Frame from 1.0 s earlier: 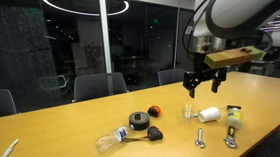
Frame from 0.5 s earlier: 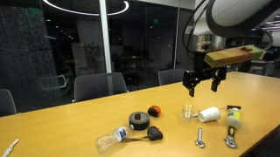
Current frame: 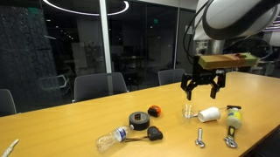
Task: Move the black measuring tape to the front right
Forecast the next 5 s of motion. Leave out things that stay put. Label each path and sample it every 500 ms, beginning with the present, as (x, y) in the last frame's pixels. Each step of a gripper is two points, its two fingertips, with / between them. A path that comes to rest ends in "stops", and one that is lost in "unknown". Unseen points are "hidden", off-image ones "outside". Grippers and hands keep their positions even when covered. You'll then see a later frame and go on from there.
black measuring tape: (154, 133) (154, 133) (154, 133) (154, 133) (154, 133) (154, 133) (154, 133) (155, 132) (173, 123) (195, 114) (210, 100)
clear plastic cup: (188, 114) (188, 114) (188, 114) (188, 114) (188, 114) (188, 114) (188, 114) (188, 114) (188, 114) (194, 111) (195, 110)
white paper cup: (209, 115) (209, 115) (209, 115) (209, 115) (209, 115) (209, 115) (209, 115) (209, 115) (209, 115) (216, 113) (215, 113)
gripper: (212, 97)/(190, 99) (192, 111)/(172, 107) (170, 119)/(152, 115) (161, 125)/(145, 123) (161, 127)/(145, 126) (161, 130)/(146, 130) (161, 135)/(147, 135) (160, 135)/(148, 135) (178, 125)/(167, 126) (201, 114)/(190, 116) (216, 101)/(204, 104)

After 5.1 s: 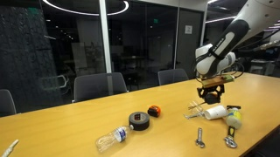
black measuring tape: (212, 99) (227, 105) (242, 111) (257, 117) (254, 123) (251, 129) (249, 134) stops
clear plastic cup: (195, 109) (189, 111) (184, 113) (178, 115) (178, 126) (178, 136) (181, 146) (189, 151) (192, 152) (192, 152) (187, 150)
gripper: (219, 99)/(206, 102) (241, 93)/(226, 94) (258, 107)/(240, 106) (268, 121)/(249, 118) (260, 128)/(241, 123) (258, 137)/(240, 129) (260, 141)/(239, 132) (259, 138)/(237, 129) (248, 112)/(228, 110) (226, 91)/(208, 92) (213, 85)/(195, 87)

